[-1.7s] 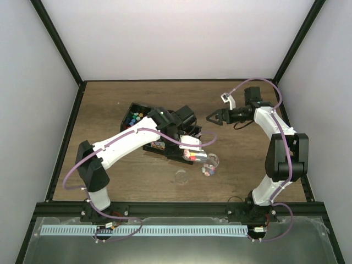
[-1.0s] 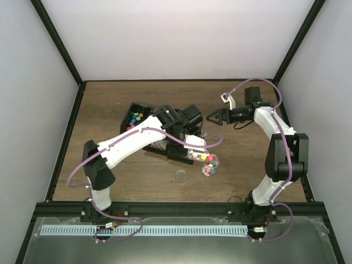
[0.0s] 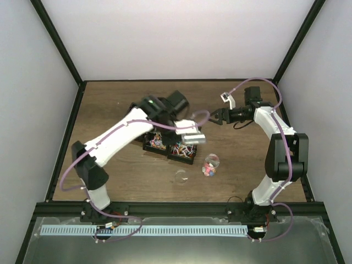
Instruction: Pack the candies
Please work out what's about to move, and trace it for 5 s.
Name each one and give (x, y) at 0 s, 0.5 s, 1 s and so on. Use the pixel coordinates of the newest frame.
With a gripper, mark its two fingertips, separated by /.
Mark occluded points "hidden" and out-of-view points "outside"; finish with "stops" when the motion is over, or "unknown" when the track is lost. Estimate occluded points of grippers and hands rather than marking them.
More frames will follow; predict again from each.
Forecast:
metal scoop: (190, 139) (172, 138) (161, 133) (154, 142) (151, 144) (150, 141) (152, 141) (153, 141) (153, 139) (154, 135) (155, 133)
robot's left gripper: (177, 139)/(177, 140) (154, 143)/(155, 144) (150, 141)/(151, 142) (146, 154)/(148, 154) (146, 154)/(147, 155) (148, 148)/(149, 148) (150, 147)/(151, 148) (149, 147)/(150, 148) (147, 146)/(148, 147) (150, 139)/(151, 140) (148, 141)/(149, 141)
robot's right gripper: (207, 118)/(216, 117) (205, 115)/(213, 114) (204, 116)/(213, 115) (204, 116)/(213, 115) (204, 117)/(213, 116) (204, 117)/(213, 117) (204, 117)/(214, 116) (204, 116)/(213, 116) (204, 116)/(214, 115) (204, 115)/(214, 114) (203, 110)/(212, 108)

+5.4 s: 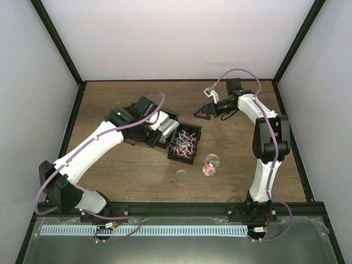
metal scoop: (167, 129) (181, 154) (177, 157) (174, 158) (174, 155) (179, 144) (181, 140) (181, 137) (179, 132) (175, 135) (172, 136)
robot's left gripper: (158, 139)/(159, 140) (169, 162)/(171, 163) (167, 167)/(168, 167) (167, 163)/(169, 163) (171, 160)/(172, 160) (173, 152)/(174, 152) (177, 145)/(178, 146) (175, 145)/(176, 146) (173, 141)/(174, 142) (169, 145)/(170, 146) (165, 146)/(166, 147)
robot's right gripper: (195, 115)/(202, 112) (196, 121)/(203, 117) (196, 124)/(204, 121) (195, 122)/(202, 120) (194, 123)/(199, 122) (193, 127)/(196, 125) (192, 128)/(195, 127) (192, 128)/(195, 127) (192, 127)/(195, 126) (192, 126)/(194, 126) (192, 124)/(194, 123)

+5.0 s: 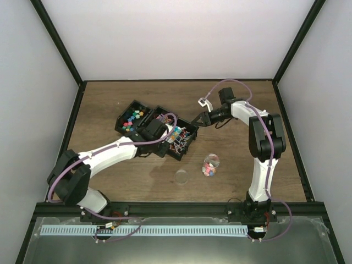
metal scoop: (172, 136) (177, 128) (188, 140) (192, 152) (194, 156) stops
robot's left gripper: (165, 146)/(166, 147) (167, 138)/(168, 139) (173, 145)/(174, 147) (178, 154)/(178, 155) (183, 156)/(182, 158) stops
robot's right gripper: (192, 124)/(194, 123) (195, 120)/(198, 119) (204, 119)/(210, 116) (205, 126)/(211, 123) (205, 129)/(211, 125) stops

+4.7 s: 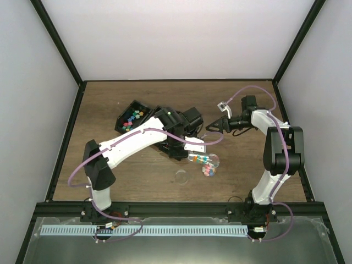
metal scoop: (196, 157) (196, 157) (182, 140) (170, 141) (168, 143) (171, 141) (177, 138) (181, 137) (183, 134) (179, 135) (177, 133)
robot's left gripper: (182, 154)/(182, 156) (182, 154)/(182, 156) (173, 145)/(173, 147) (157, 144)/(158, 145) (159, 147)/(160, 148) (161, 147)/(162, 148) (168, 142)/(169, 143) (175, 142)/(176, 143) (175, 144)/(176, 145) (174, 143)/(175, 144) (169, 141)/(169, 141)
robot's right gripper: (207, 128)/(212, 125) (207, 128)/(212, 125) (207, 126)/(212, 124) (201, 118)/(207, 116) (194, 117)/(201, 115) (193, 117)/(197, 116) (191, 119)/(193, 119) stops

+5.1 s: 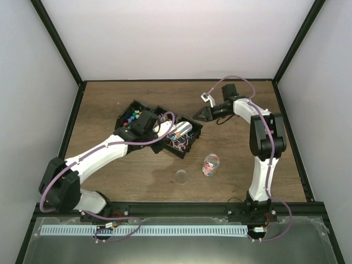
metal scoop: (177, 132) (185, 139) (191, 148) (197, 157) (186, 147) (176, 136) (146, 120) (102, 117) (102, 123) stops
robot's left gripper: (169, 140)/(169, 141) (172, 142)/(173, 144) (181, 154)/(181, 156) (183, 156)/(183, 157) (181, 155)/(181, 156) (180, 154)/(180, 155) (134, 122)/(135, 123) (98, 127)/(99, 127) (96, 134)/(106, 135) (88, 120)/(106, 123) (94, 110)/(113, 114)
robot's right gripper: (194, 118)/(196, 117) (202, 108)/(205, 107) (208, 115)/(212, 115) (209, 118)/(213, 117) (210, 118)/(214, 117) (210, 118)/(214, 117) (211, 117)/(215, 115) (211, 116)/(218, 114) (213, 109)/(220, 105) (212, 110)/(219, 105) (183, 150)/(182, 133)

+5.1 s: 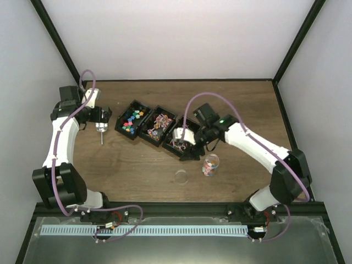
clear round jar lid: (181, 177) (181, 177) (181, 177) (159, 140) (180, 94) (186, 97) (189, 101) (187, 107) (192, 120) (210, 146) (212, 158)
robot's left gripper: (92, 110)/(111, 112) (87, 103)/(107, 103) (87, 102)/(108, 101) (92, 81)/(111, 83) (151, 80)/(165, 101) (180, 86)/(194, 113) (186, 88)/(197, 110) (189, 92)/(197, 111) (187, 105)/(192, 124) (212, 137)/(214, 152) (211, 150)/(213, 164)
robot's right gripper: (180, 161)/(178, 145) (179, 175)/(177, 164) (179, 172)/(178, 168) (154, 125)/(154, 125) (179, 93)/(179, 93) (185, 98)/(185, 98) (186, 100)/(186, 100) (187, 101)/(185, 100) (214, 86)/(213, 89) (241, 111)/(249, 116) (238, 118)/(245, 122)

